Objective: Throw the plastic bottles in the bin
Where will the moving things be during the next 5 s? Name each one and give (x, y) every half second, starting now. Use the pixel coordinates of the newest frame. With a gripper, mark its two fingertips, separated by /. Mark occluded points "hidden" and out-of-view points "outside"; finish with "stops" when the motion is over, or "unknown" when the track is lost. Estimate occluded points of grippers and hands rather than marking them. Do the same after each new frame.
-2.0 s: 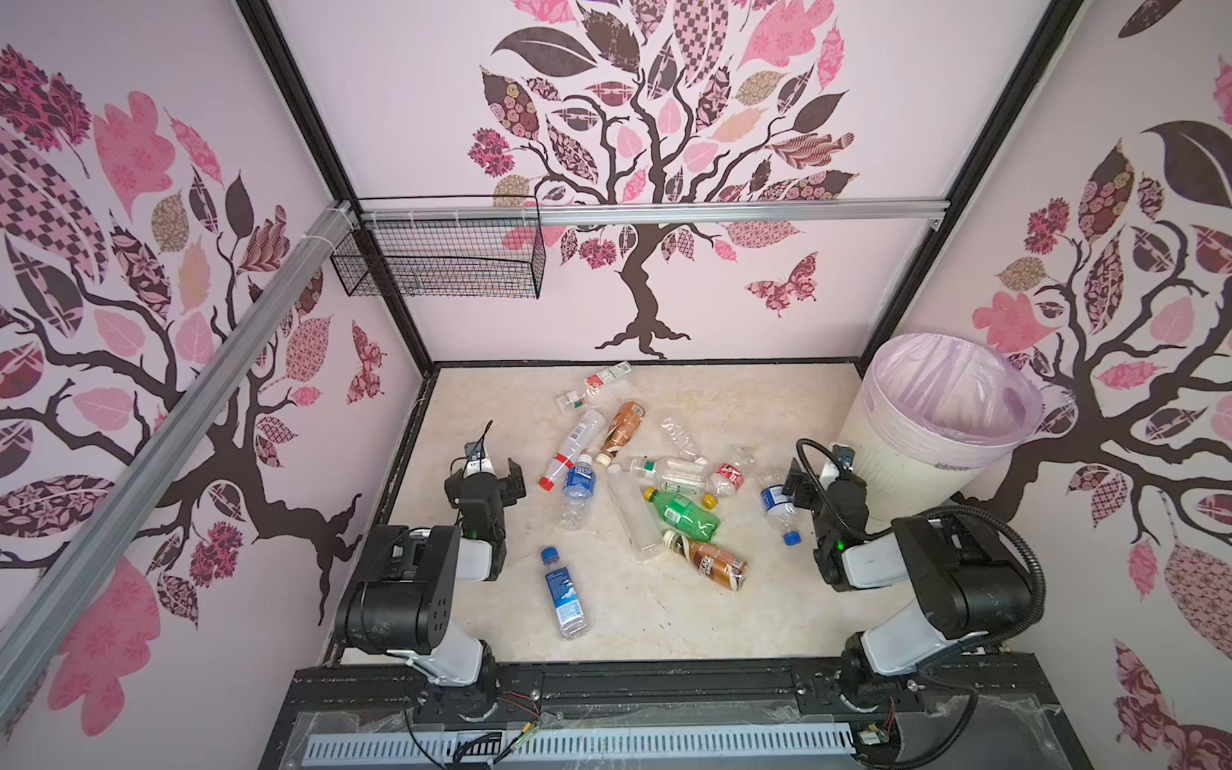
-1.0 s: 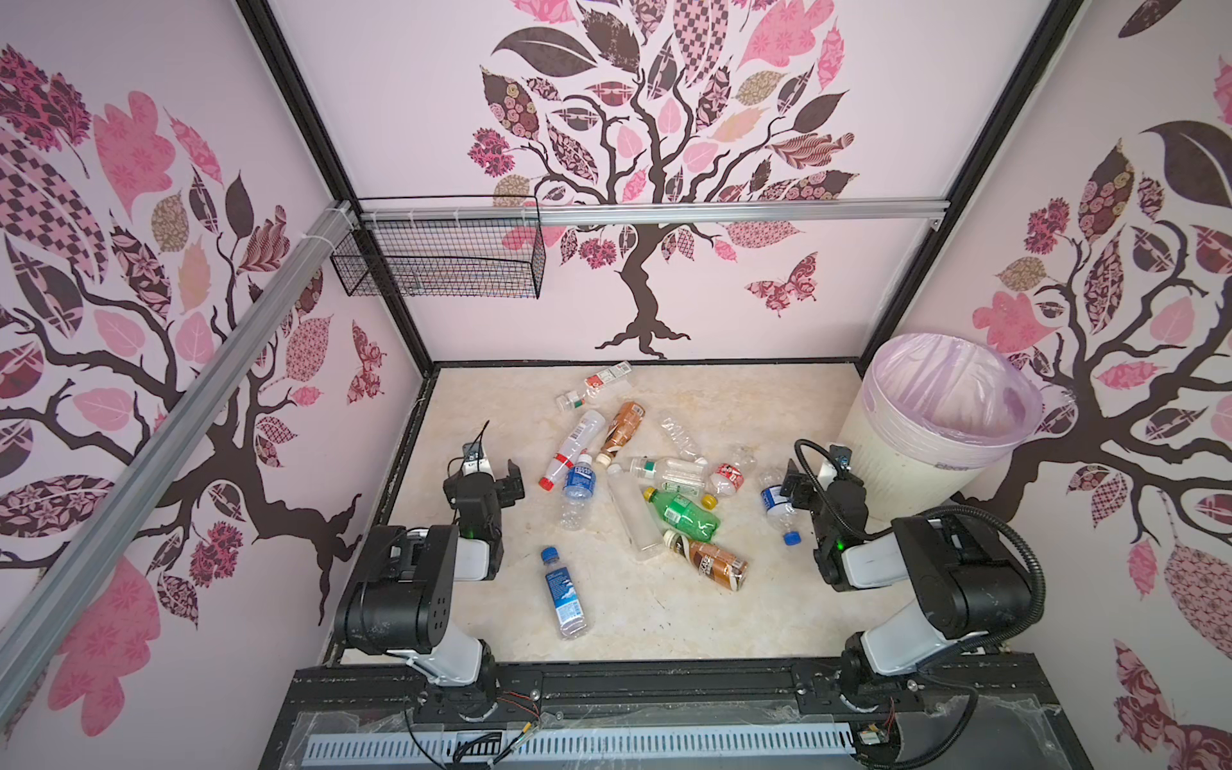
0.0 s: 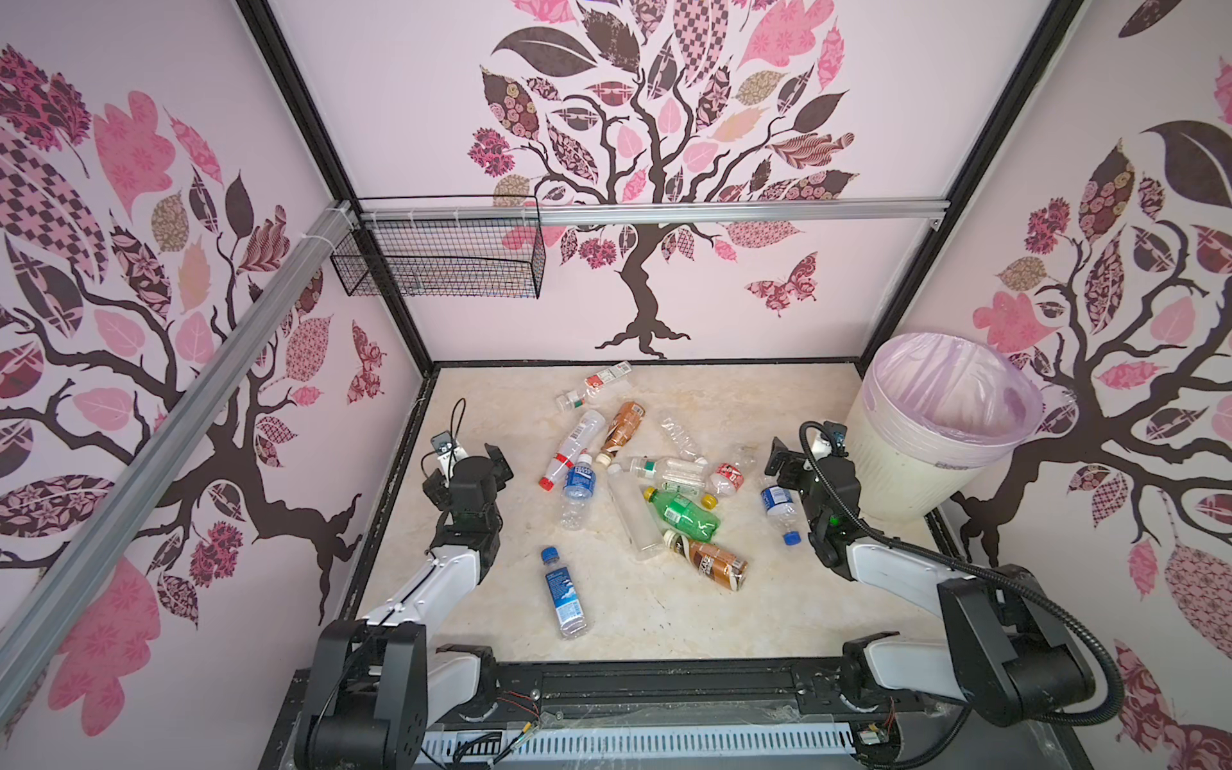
white bin with pink liner: (936, 424) (936, 424) (936, 424) (936, 424) (936, 424) (932, 427) (908, 404) (841, 374) (774, 351) (748, 347) (743, 348)
robot's left gripper: (442, 470)/(488, 447) (481, 442)/(526, 419) (496, 369)/(551, 358) (567, 365)/(622, 369) (590, 377)/(644, 387) (585, 378)/(640, 386) (582, 383)/(635, 386) (573, 388)/(626, 389) (560, 394)/(612, 394) stops
robot's right gripper: (774, 440)/(820, 449) (775, 386)/(823, 394) (845, 321)/(902, 338) (839, 349)/(897, 357) (841, 379)/(882, 381) (852, 375)/(871, 375) (841, 353)/(843, 353) (783, 328)/(785, 328) (718, 323)/(720, 323) (692, 329)/(695, 327) (681, 322)/(706, 314)

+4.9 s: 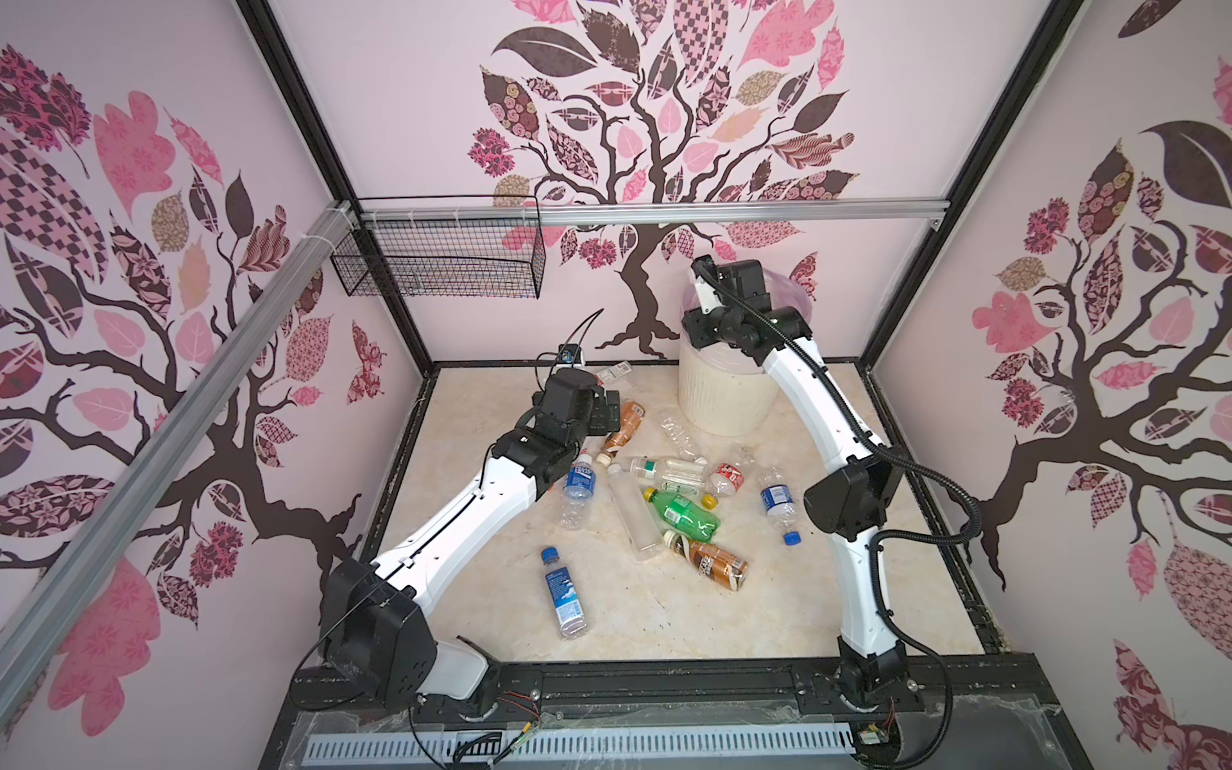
robot's left gripper: (561, 396)/(612, 396) (553, 406)/(603, 405) (542, 414)/(592, 414) (520, 427)/(563, 411) (533, 430)/(559, 398) (549, 431)/(563, 394) (554, 427)/(563, 391) (557, 421)/(565, 390) stops
robot's right gripper: (682, 323)/(703, 315) (680, 317)/(726, 306) (720, 327)/(772, 323) (670, 429)/(715, 408) (672, 434)/(717, 413) (672, 422)/(718, 401) stops

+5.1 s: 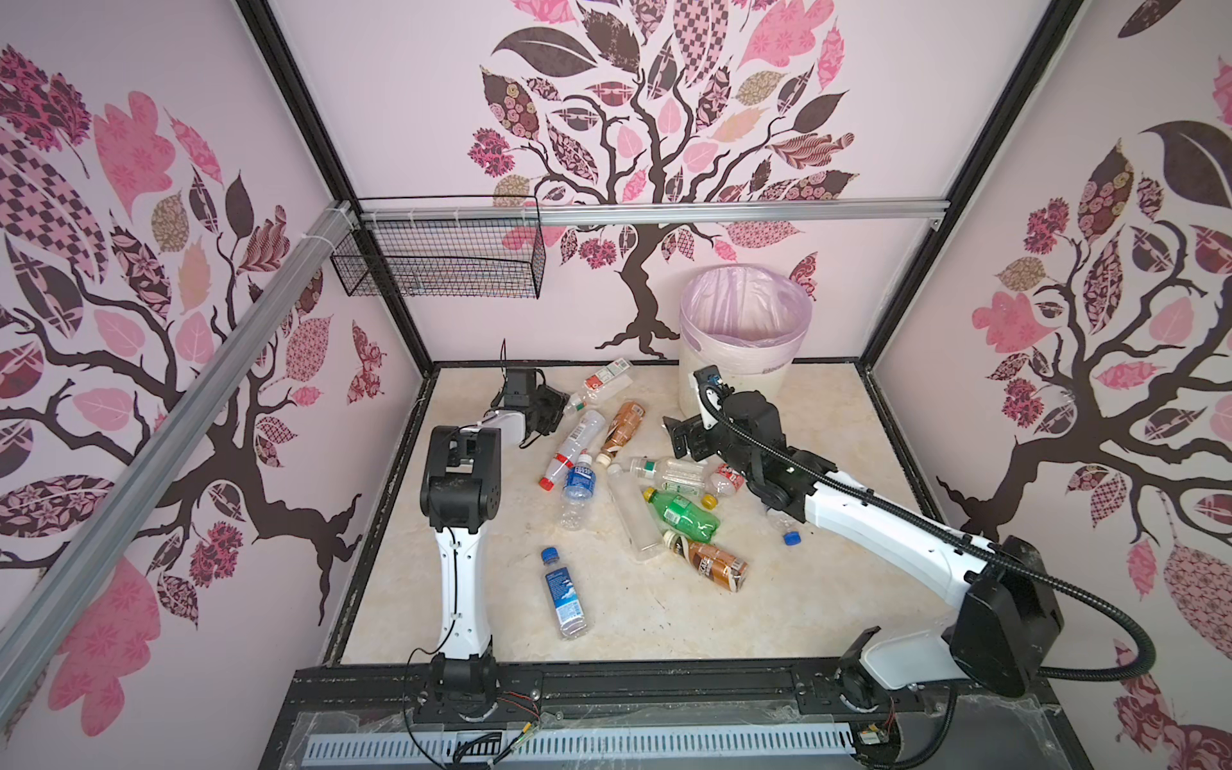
clear bottle with red-white label: (601, 383) (595, 383) (590, 385) (587, 387) (587, 387) (587, 385) hidden (578, 368) (579, 340) (618, 362) (641, 368)
robot's left gripper: (560, 412)/(566, 395) (559, 423)/(567, 407) (555, 433)/(565, 417) (563, 402)/(587, 389) (562, 414)/(590, 406) (572, 407)/(597, 403) (572, 414)/(590, 411) (570, 404)/(587, 401) (566, 387)/(584, 384) (602, 404)/(621, 404) (626, 414)/(645, 418)
robot's right gripper: (664, 419)/(710, 399) (664, 419)/(710, 399) (664, 418)/(710, 399) (664, 418)/(709, 399) (667, 413)/(714, 395) (668, 416)/(714, 397) (669, 419)/(716, 401) (672, 411)/(720, 399) (666, 355)/(711, 354) (640, 346)/(677, 353) (631, 332)/(665, 341)

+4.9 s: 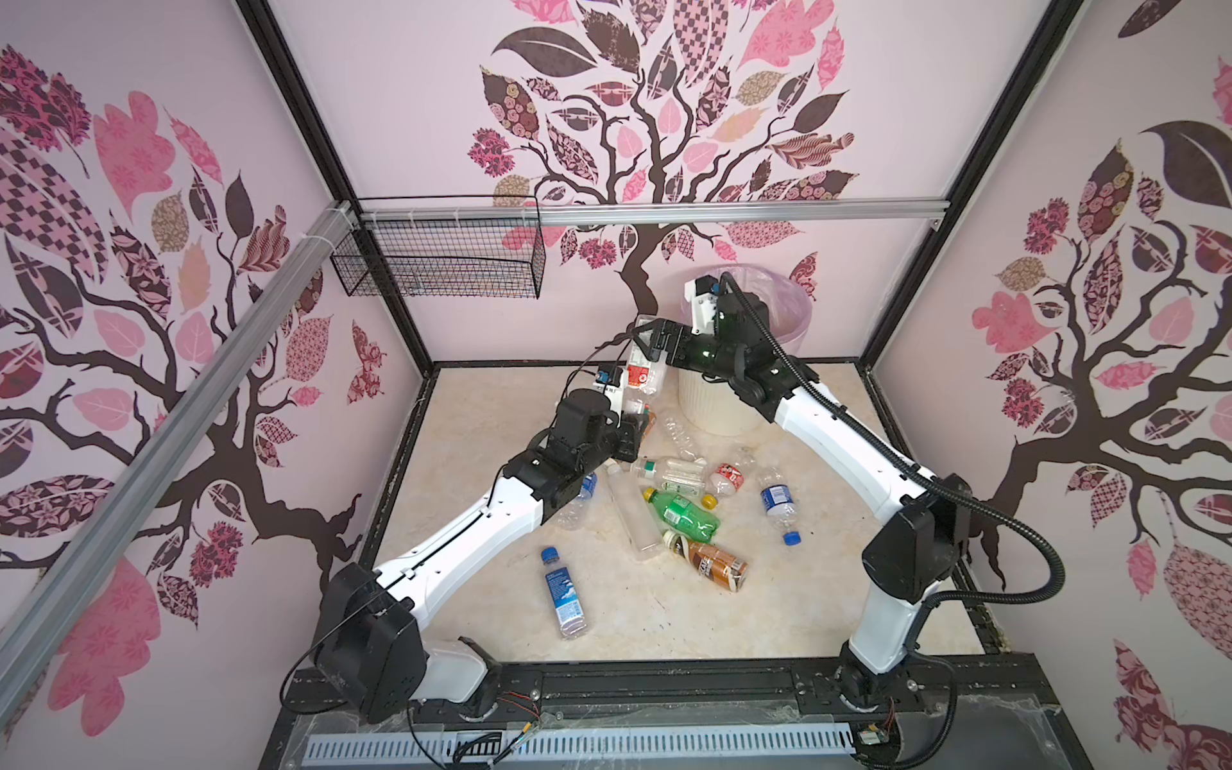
clear bottle with red-white label: (641, 370) (640, 363) (640, 358) (643, 356) (646, 355) (668, 346) (694, 336) (721, 325) hidden hidden hidden
robot's left gripper: (626, 414)/(645, 419) (625, 411)/(644, 415) (620, 409)/(645, 414) (615, 409)/(646, 415) (605, 408)/(654, 416) (601, 386)/(651, 393) (610, 349)/(663, 360) (612, 351)/(664, 363) (606, 370)/(657, 376) (547, 421)/(594, 408) (514, 500)/(553, 472)
robot's right gripper: (631, 333)/(666, 342) (635, 334)/(657, 341) (636, 333)/(654, 338) (638, 345)/(654, 350) (644, 338)/(662, 341) (735, 223)/(764, 222) (852, 138)/(889, 144) (754, 269)/(801, 280) (762, 246)/(811, 259) (684, 336)/(732, 334) (651, 416)/(695, 405)

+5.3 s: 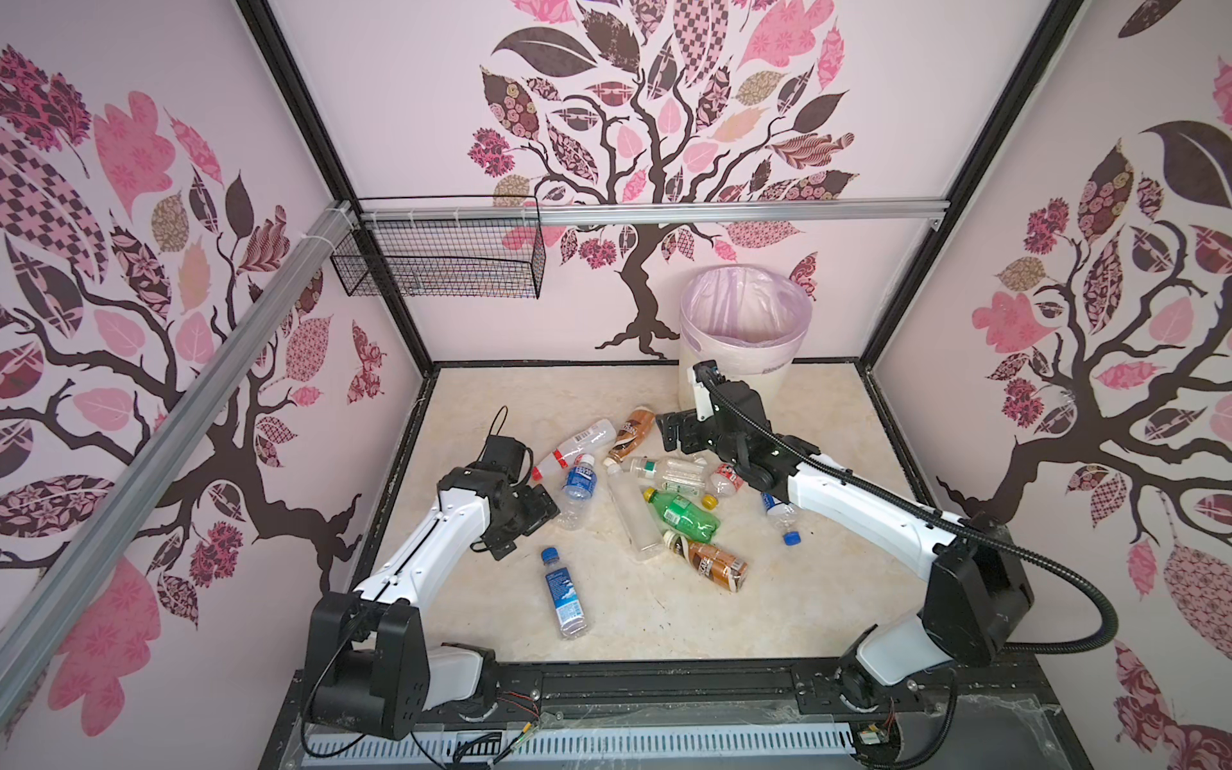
tall blue-capped water bottle: (564, 593) (564, 593) (564, 593) (564, 593) (562, 583) (558, 566) (568, 464) (603, 436) (625, 417) (629, 411) (636, 408)
robot's left gripper: (516, 545)/(554, 516) (526, 566)/(562, 543) (528, 562)/(558, 545) (532, 564)/(558, 550) (539, 564)/(555, 556) (537, 530)/(552, 524) (548, 422)/(562, 417) (590, 380)/(604, 375) (610, 369)/(623, 364) (615, 366)/(628, 361) (599, 367)/(626, 354)
robot's right gripper: (657, 418)/(701, 408) (661, 428)/(705, 419) (662, 428)/(706, 419) (662, 427)/(705, 418) (661, 426)/(705, 418) (661, 429)/(704, 421) (650, 428)/(690, 419) (630, 421)/(663, 408) (617, 421)/(647, 410) (619, 419)/(637, 412) (624, 420)/(638, 415)

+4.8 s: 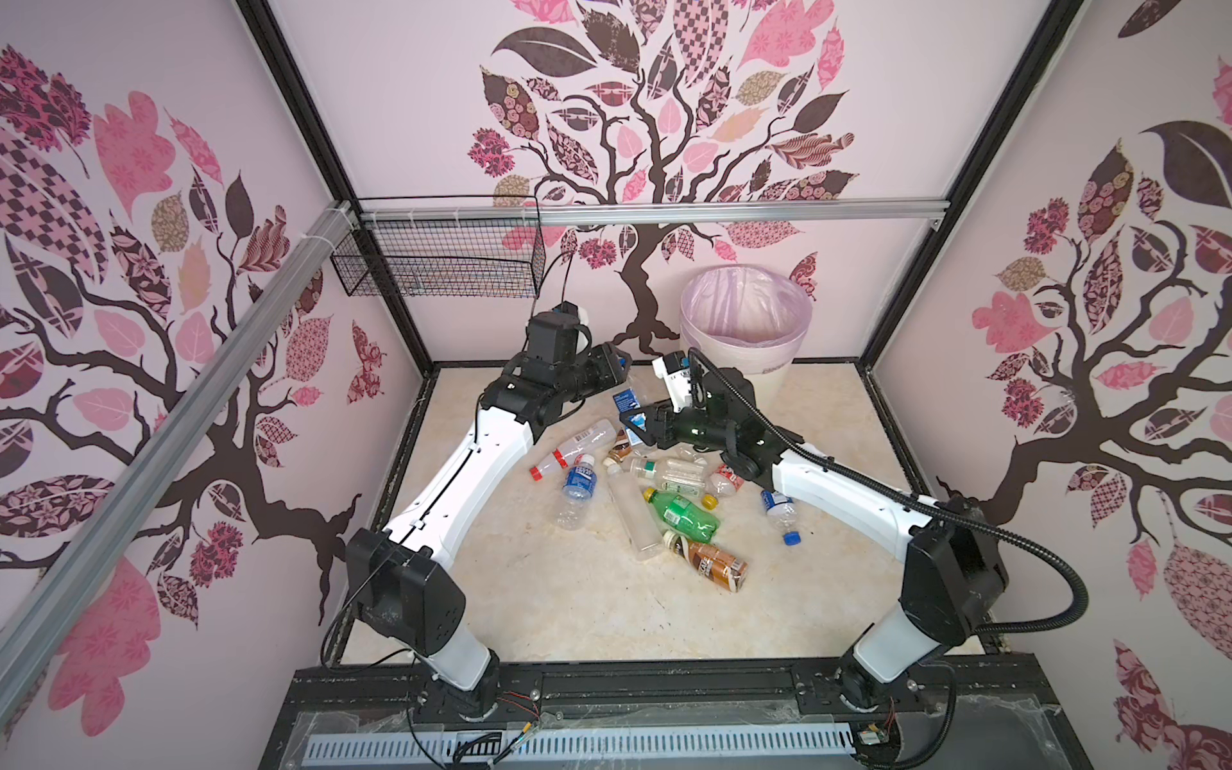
tall blue-capped water bottle: (629, 410) (645, 404) (745, 252) (814, 177) hidden hidden hidden hidden hidden hidden hidden
robot's left gripper: (610, 367)/(630, 358) (574, 364)/(612, 341) (628, 353)/(672, 347) (638, 337)/(686, 340) (630, 336)/(679, 339) (587, 362)/(635, 353) (553, 447)/(601, 440) (547, 500)/(593, 493) (545, 508)/(586, 499) (557, 520)/(589, 512) (573, 508)/(598, 500)
robot's right gripper: (620, 417)/(635, 412) (638, 414)/(654, 410) (723, 267)/(750, 264) (780, 196)/(825, 197) (736, 266)/(791, 264) (733, 274)/(789, 272) (669, 376)/(718, 364) (662, 443)/(706, 430) (650, 458)/(689, 442) stops

